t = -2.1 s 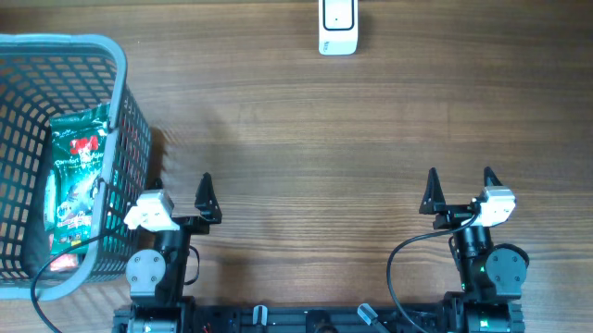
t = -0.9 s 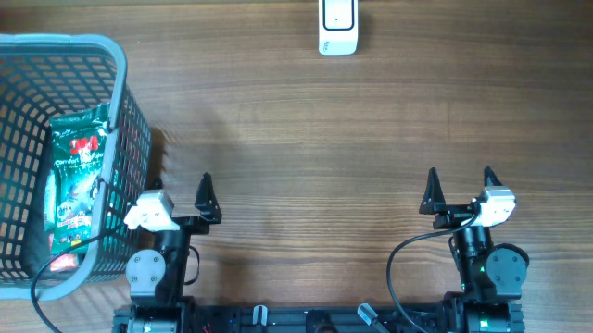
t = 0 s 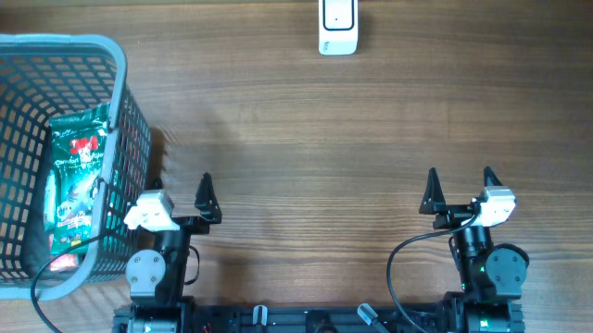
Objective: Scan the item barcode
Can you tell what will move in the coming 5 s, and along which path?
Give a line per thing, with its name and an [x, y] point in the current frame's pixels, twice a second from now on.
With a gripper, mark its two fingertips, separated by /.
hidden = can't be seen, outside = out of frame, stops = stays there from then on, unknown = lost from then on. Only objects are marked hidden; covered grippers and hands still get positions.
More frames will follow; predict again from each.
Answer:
robot's left gripper: [160, 178]/[205, 174] [169, 177]/[215, 179] [156, 161]/[206, 160] [156, 153]/[206, 147] [139, 162]/[188, 143] [103, 144]/[157, 115] [49, 157]/[97, 113] [19, 180]/[53, 126] [12, 187]/[36, 131] [51, 172]/[84, 130] [87, 153]/[130, 130]

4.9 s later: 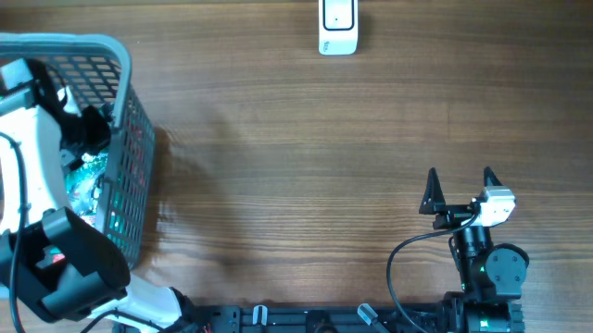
green 3M gloves package: [82, 178] [86, 180] [77, 181] [71, 180] [76, 179] [79, 178] [74, 173] [69, 165] [54, 159] [95, 98] [207, 97]
robot's left gripper: [86, 160]/[126, 134] [91, 151]/[136, 134] [104, 165]/[129, 157] [88, 163]/[88, 163] [69, 167]/[112, 146] [74, 175]/[121, 156] [66, 189]/[116, 176] [90, 190]/[90, 190] [46, 135]/[47, 134] [81, 62]/[82, 61] [237, 88]/[239, 88]

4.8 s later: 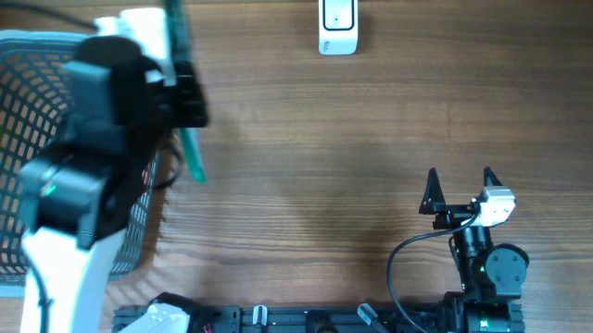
green 3M gloves package: [183, 83] [241, 118] [299, 154] [296, 158] stops
robot's left gripper: [190, 67]/[191, 67] [267, 115]/[268, 115] [310, 151]/[312, 151] [288, 149]/[326, 166] [275, 126]/[318, 143] [215, 104]/[271, 112] [151, 106]/[218, 101] [82, 113]/[151, 90] [6, 128]/[67, 82] outside/[33, 112] [35, 189]/[72, 142]

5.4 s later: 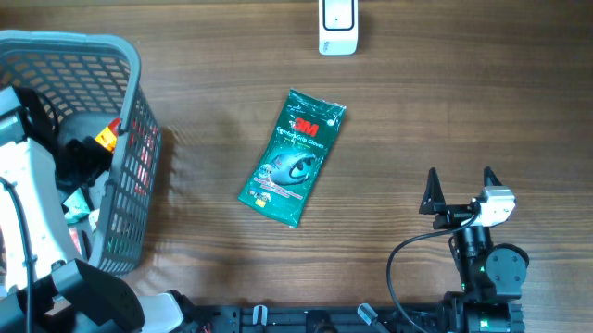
small jar with green lid: [106, 229] [106, 229] hidden hidden hidden hidden [81, 171] [76, 145] [77, 128] [69, 128] [52, 117]
small pink packet: [67, 249] hidden hidden hidden hidden hidden [81, 251] stops
robot's left gripper: [69, 208]/[108, 171] [90, 230]/[127, 193] [113, 241]/[142, 209] [115, 241]/[145, 207] [127, 241]/[149, 214] [117, 225]/[136, 201] [70, 179]/[91, 150] [81, 159]/[106, 132] [75, 147]/[102, 121] [71, 147]/[99, 121] [57, 133]/[87, 107]

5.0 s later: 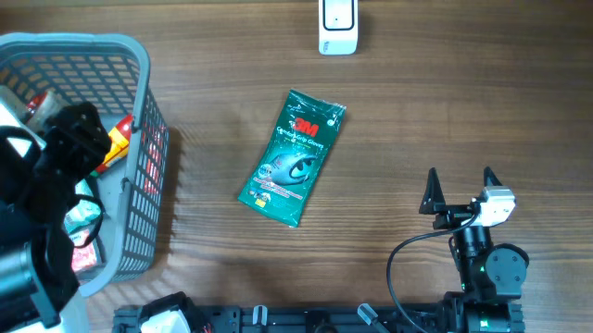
small jar with green lid: [52, 117] [37, 122] [90, 90] [236, 98] [325, 132] [333, 147] [337, 154] [340, 165] stops
robot's left gripper: [57, 133]/[87, 107] [36, 146]/[67, 116] [62, 109]/[90, 83] [259, 101]/[291, 98] [316, 145]/[345, 147] [317, 147]/[345, 149] [329, 160]/[357, 164] [322, 168]/[363, 174] [296, 125]/[345, 129] [200, 114]/[255, 106] [152, 118]/[214, 104]

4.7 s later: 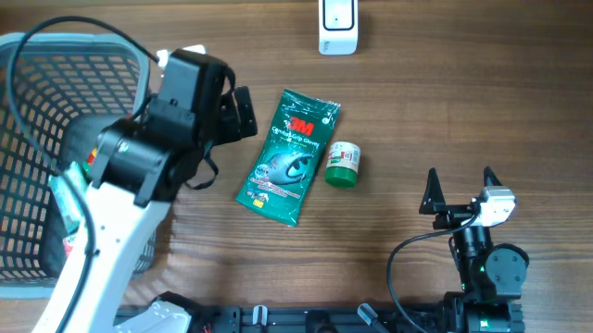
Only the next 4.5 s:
small pink packet: [81, 251] hidden hidden [81, 251] [81, 251] hidden hidden [61, 249] stops
robot's left gripper: [184, 114]/[241, 103] [130, 122]/[193, 103] [73, 133]/[131, 99] [57, 139]/[110, 100] [35, 161]/[75, 114] [84, 174]/[82, 124] [131, 162]/[115, 124] [139, 169]/[125, 139] [137, 177]/[135, 159] [101, 155]/[96, 130]

